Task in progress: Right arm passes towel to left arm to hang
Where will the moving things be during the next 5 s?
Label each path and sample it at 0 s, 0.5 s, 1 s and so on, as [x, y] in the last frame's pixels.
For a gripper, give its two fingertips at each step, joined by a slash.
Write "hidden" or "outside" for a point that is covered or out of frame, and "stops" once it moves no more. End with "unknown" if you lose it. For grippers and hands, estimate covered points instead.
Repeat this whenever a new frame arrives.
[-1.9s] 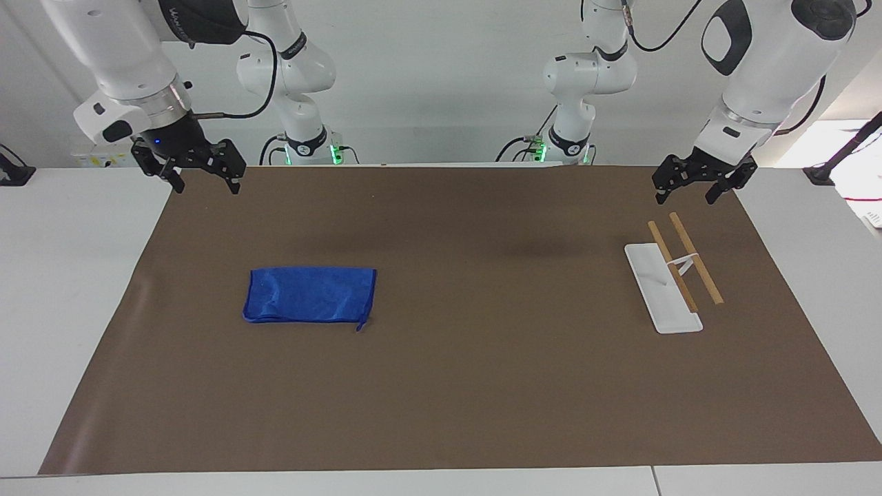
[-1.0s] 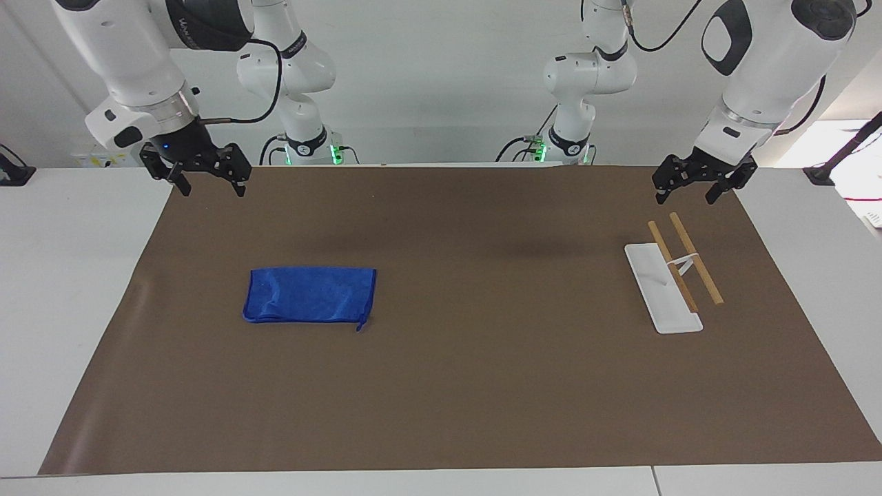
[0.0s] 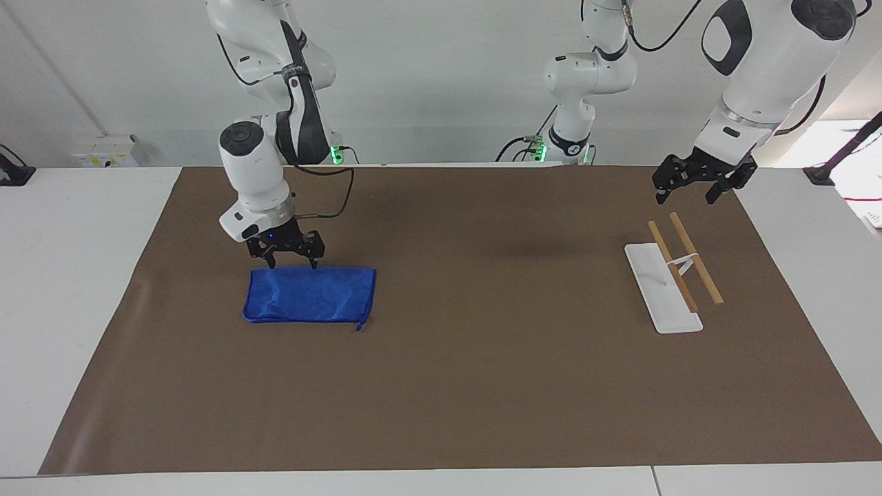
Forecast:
blue towel: [310, 295] [310, 295] [310, 295] [310, 292] [323, 289] [387, 284] [463, 270] [529, 245] [551, 230] stops
robot's left gripper: [663, 200]/[709, 200] [663, 200]/[709, 200] [663, 200]/[709, 200] [663, 200]/[709, 200] [663, 200]/[709, 200] [661, 200]/[707, 199] [646, 195]/[688, 194] [594, 224]/[620, 211] [582, 245]/[586, 219] [587, 255]/[578, 224] [573, 248]/[570, 239]
robot's right gripper: [274, 266]/[314, 266] [259, 283]/[297, 282] [270, 290]/[305, 289] [285, 291]/[292, 290] [293, 274]/[299, 274] [364, 262]/[371, 262] [457, 257]/[463, 258] [523, 228]/[527, 228] [549, 212]/[553, 212] stops

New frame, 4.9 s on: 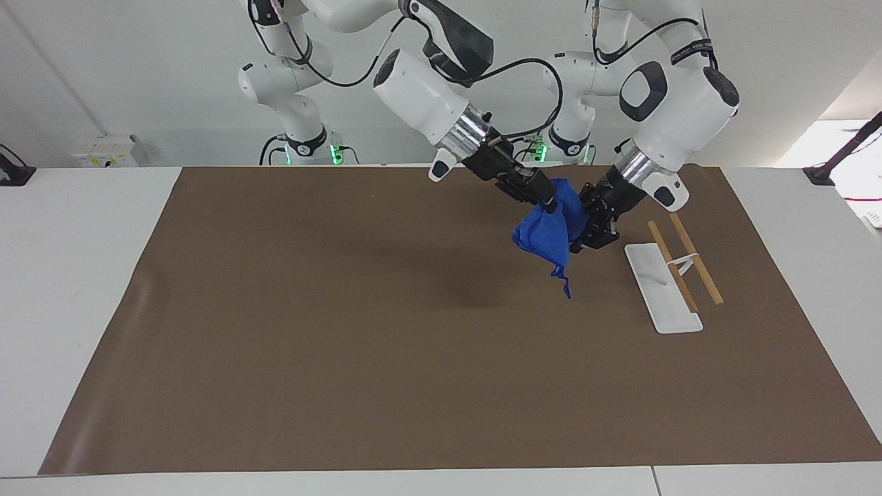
blue towel: [553, 229] [559, 236] [607, 253] [634, 258] [658, 253] [689, 251] [699, 252] [698, 255] [693, 259] [677, 266] [677, 266]
robot's left gripper: [575, 251]/[569, 233] [585, 244]/[584, 243] [621, 248]/[621, 248] [662, 243]/[662, 243] [688, 240]/[688, 240] [729, 237]/[729, 236] [750, 237]/[750, 237] [735, 247]/[735, 247] [743, 246]/[744, 241] [759, 249]/[759, 224] [717, 265]/[741, 245]
robot's right gripper: [551, 212]/[555, 212] [549, 213]/[553, 214] [519, 235]/[538, 234] [377, 297]/[416, 299] [282, 273]/[328, 278] [199, 213]/[250, 217] [177, 198]/[228, 204] [191, 193]/[242, 198] stops

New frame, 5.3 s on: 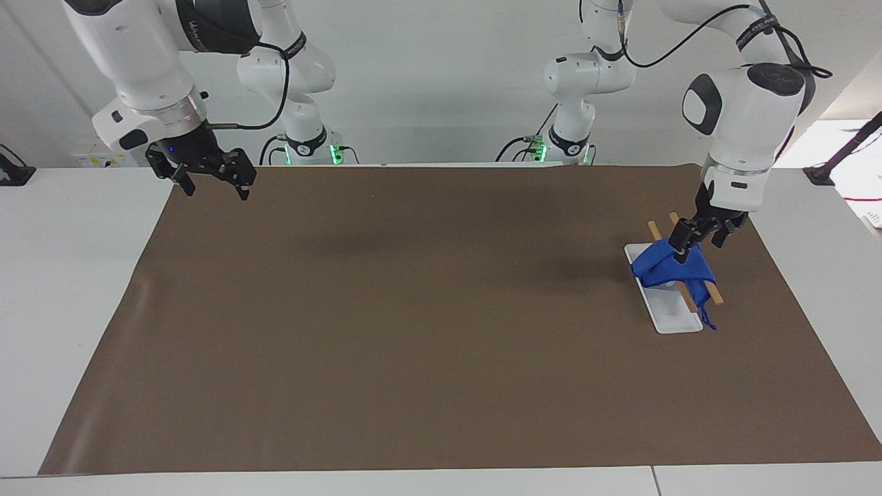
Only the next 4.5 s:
robot's left gripper: [683, 260]/[718, 245] [669, 228]/[711, 222] [685, 203]/[729, 200] [679, 193]/[723, 194] [675, 191]/[720, 193] stops

